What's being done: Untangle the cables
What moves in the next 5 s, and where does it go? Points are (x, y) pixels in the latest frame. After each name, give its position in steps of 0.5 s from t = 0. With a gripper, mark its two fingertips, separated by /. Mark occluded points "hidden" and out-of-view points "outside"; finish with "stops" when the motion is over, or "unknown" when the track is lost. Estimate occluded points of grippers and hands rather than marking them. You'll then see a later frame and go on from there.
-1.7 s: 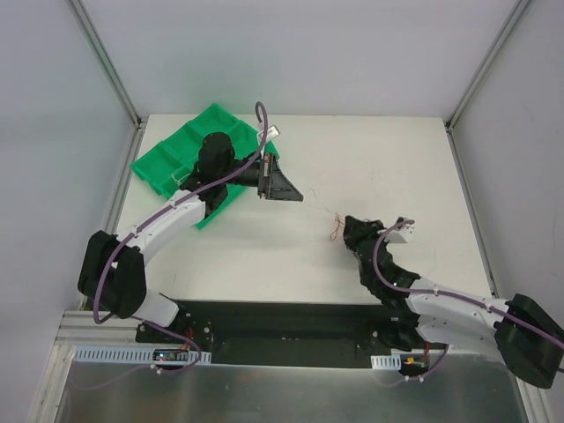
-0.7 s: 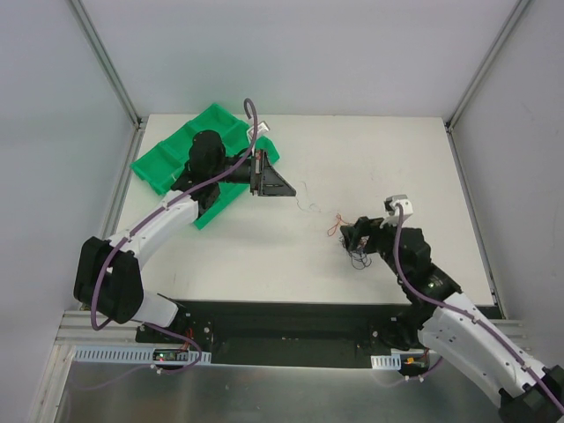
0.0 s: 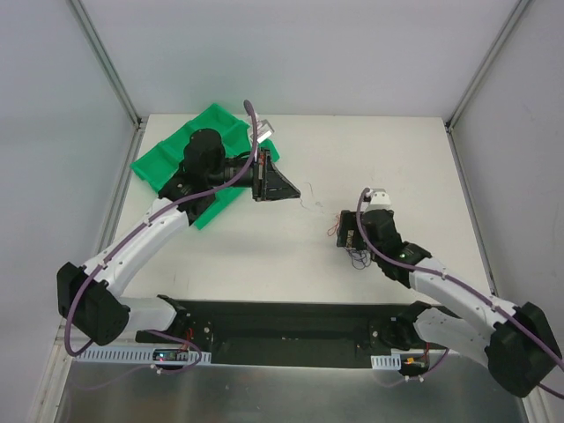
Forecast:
white cable: (311, 199) (283, 182) (256, 164) (255, 177) (275, 212) (289, 233) (299, 244) (305, 246) (300, 238) (274, 209) (243, 189)
dark brown cable: (356, 245) (359, 240) (361, 235) stops
purple cable: (360, 254) (366, 248) (371, 243) stops
robot's left gripper: (301, 192)/(301, 192) (190, 151)/(191, 152) (186, 114)/(186, 115) (252, 203)/(252, 203) (261, 204)/(262, 205) (293, 218)/(297, 220) (283, 220)/(308, 233) (284, 234)/(304, 246) (294, 238)/(295, 238) (285, 213)/(286, 213) (219, 173)/(220, 174)
robot's right gripper: (339, 230)/(367, 230) (370, 215)/(395, 228) (381, 216)/(405, 229) (365, 216)/(392, 221) stops

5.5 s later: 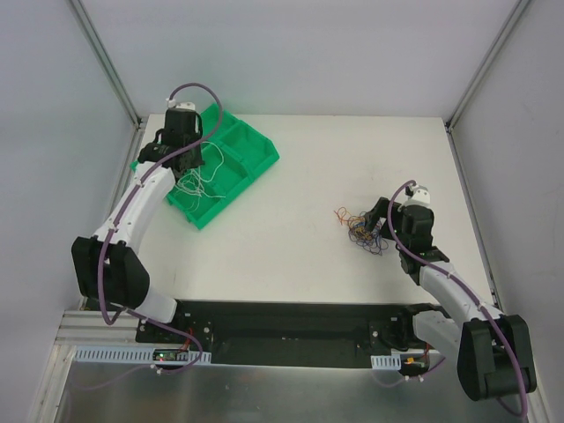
white cable: (204, 176) (201, 183) (203, 187) (205, 185) (208, 187) (210, 191) (210, 192) (210, 193) (211, 191) (208, 189) (205, 192)
robot's left gripper: (190, 159)/(190, 159) (186, 182)/(187, 182) (183, 182)/(193, 180) (173, 174)/(199, 165) (184, 194)/(189, 193) (178, 190)/(178, 190) (166, 175)/(189, 172) (205, 180)/(219, 180) (213, 178)/(213, 178) (203, 169)/(204, 169) (186, 183)/(187, 183)

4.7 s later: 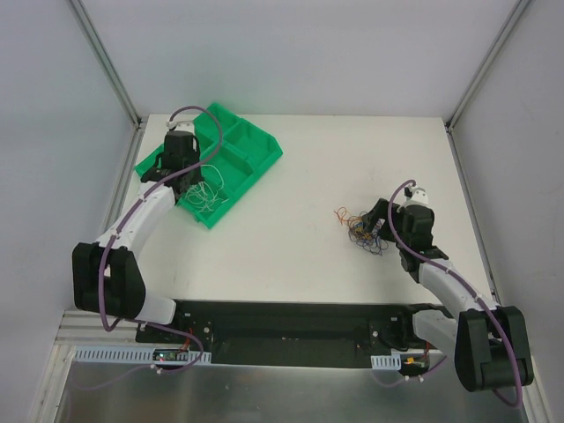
red-orange cable: (347, 219) (347, 219) (347, 219) (342, 222) (306, 244) (308, 245) (310, 247) (310, 247) (313, 243) (317, 243) (320, 243)
yellow cable: (361, 230) (361, 230) (361, 230) (356, 232) (329, 248) (328, 249) (327, 249) (325, 250) (331, 246) stops
blue cable: (369, 233) (369, 233) (369, 233) (363, 232) (331, 237) (331, 239) (332, 239) (334, 240) stops
dark brown cable: (362, 233) (362, 233) (362, 233) (358, 234) (328, 247) (329, 249) (329, 249) (330, 250) (333, 248) stops
purple cable: (373, 241) (373, 241) (373, 241) (368, 242) (340, 250) (340, 252) stops
robot's left gripper: (191, 173)/(192, 173) (187, 192)/(187, 192) (172, 183)/(191, 179) (209, 174)/(233, 171) (277, 203)/(289, 205) (290, 235)/(307, 234) (291, 239)/(304, 238) (299, 240)/(300, 240) (297, 216)/(305, 219) (312, 246)/(320, 252) (307, 247)/(316, 252)
robot's right gripper: (364, 216)/(388, 223) (364, 216)/(388, 223) (366, 215)/(390, 223) (364, 222)/(384, 229) (325, 238)/(340, 238) (327, 239)/(342, 238) (328, 242)/(344, 241) (324, 248)/(343, 245) (332, 244)/(346, 244) stops

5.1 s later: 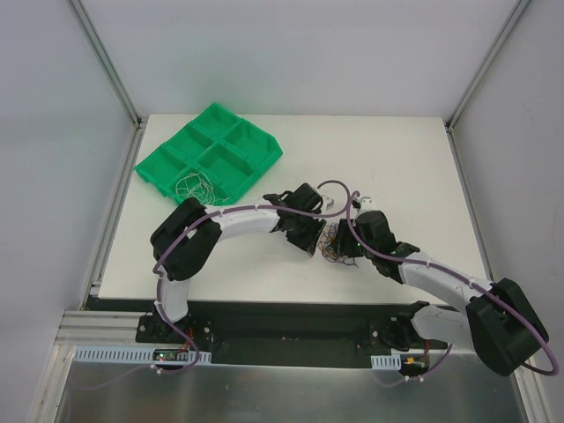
red-orange cable: (321, 243) (317, 237) (262, 189) (195, 149) (238, 173) (230, 149) (228, 170) (226, 169) (225, 168) (221, 165) (221, 165)
yellow cable: (332, 246) (333, 240) (346, 234) (350, 232) stops
blue cable: (337, 239) (342, 239) (357, 235) (362, 232) stops
dark brown cable: (335, 248) (341, 244) (355, 239) (360, 237) stops
purple cable: (343, 254) (347, 252) (360, 248) (367, 247) stops
robot's left gripper: (308, 249)/(314, 253) (309, 242)/(310, 242) (247, 196)/(247, 196) (195, 142)/(195, 142) (218, 139)/(218, 140) (213, 127)/(214, 127) (218, 147)/(219, 147) (214, 153)/(231, 152) (210, 146)/(231, 144) (185, 147)/(199, 138) (197, 151)/(202, 147)
robot's right gripper: (332, 243)/(344, 243) (339, 240)/(353, 242) (359, 233)/(371, 236) (364, 232)/(381, 237) stops

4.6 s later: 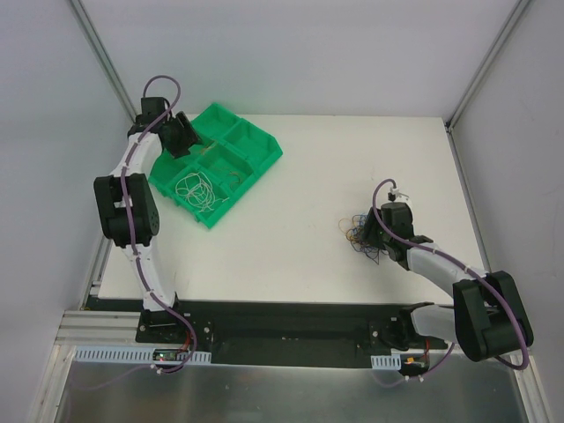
yellow cable: (352, 233) (352, 233) (351, 233) (350, 233) (344, 232) (332, 244) (324, 256) (326, 256) (326, 253) (316, 229) (298, 193)
blue cable: (364, 232) (364, 232) (364, 232) (363, 231) (359, 231) (342, 238) (329, 243) (330, 242) (332, 241) (338, 237) (342, 233)
dark brown cable: (363, 239) (363, 239) (363, 239) (362, 239) (357, 238) (344, 247) (334, 256) (335, 256) (333, 255) (332, 243) (326, 227)
purple cable: (370, 249) (370, 249) (370, 249) (369, 249) (365, 247) (351, 252) (340, 257) (340, 257) (338, 258) (339, 250) (339, 238)
robot's left gripper: (190, 150)/(202, 142) (200, 148)/(201, 147) (202, 150)/(203, 150) (228, 169)/(228, 169) (216, 163)/(233, 157) (277, 177)/(286, 176) (302, 221)/(313, 228) (314, 251)/(322, 258) (315, 255)/(316, 255) (321, 232)/(322, 232) (264, 148)/(264, 149)
robot's right gripper: (361, 232)/(377, 238) (360, 233)/(376, 238) (360, 232)/(376, 238) (360, 232)/(376, 237) (358, 232)/(374, 236) (327, 242)/(343, 240) (331, 241)/(351, 238) (338, 245)/(358, 244) (328, 251)/(347, 251) (338, 237)/(351, 241) (373, 231)/(388, 238)

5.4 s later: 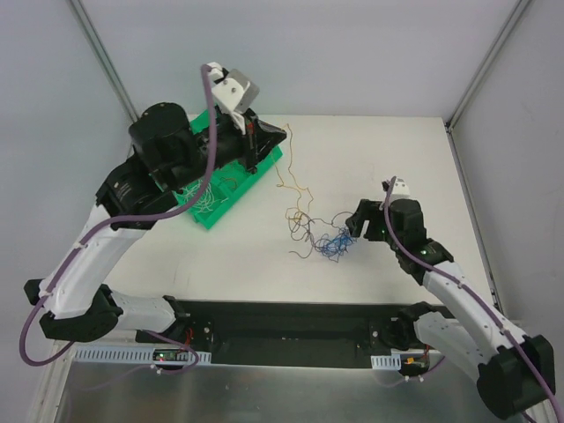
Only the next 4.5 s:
yellow cable: (293, 182) (285, 181) (262, 160) (258, 155) (265, 162) (265, 162) (263, 157) (241, 158) (237, 176) (240, 172)
blue cable: (335, 242) (324, 243) (321, 244) (307, 249) (296, 252) (296, 252) (297, 252) (299, 251) (298, 252) (323, 251)
dark brown cable: (307, 232) (291, 228) (287, 227) (274, 232) (264, 240) (265, 243) (268, 245) (272, 253) (271, 256) (292, 249)
purple cable: (327, 245) (312, 247) (309, 250) (297, 254) (285, 257) (285, 257) (286, 258) (287, 259) (288, 260) (308, 255)
robot's left gripper: (285, 131)/(286, 132) (282, 135)/(282, 135) (277, 121)/(277, 121) (234, 85)/(234, 86) (272, 98)/(273, 98) (275, 102)/(276, 102) (274, 101)/(274, 101) (230, 93)/(230, 94) (236, 140)/(237, 140) (236, 128)/(237, 128)
robot's right gripper: (347, 220)/(370, 221) (302, 211)/(321, 205) (292, 211)/(310, 208) (338, 215)/(363, 214) (290, 228)/(309, 212) (261, 211)/(275, 200) (266, 213)/(280, 206) (321, 230)/(341, 227) (261, 253)/(273, 244) (304, 243)/(318, 240)

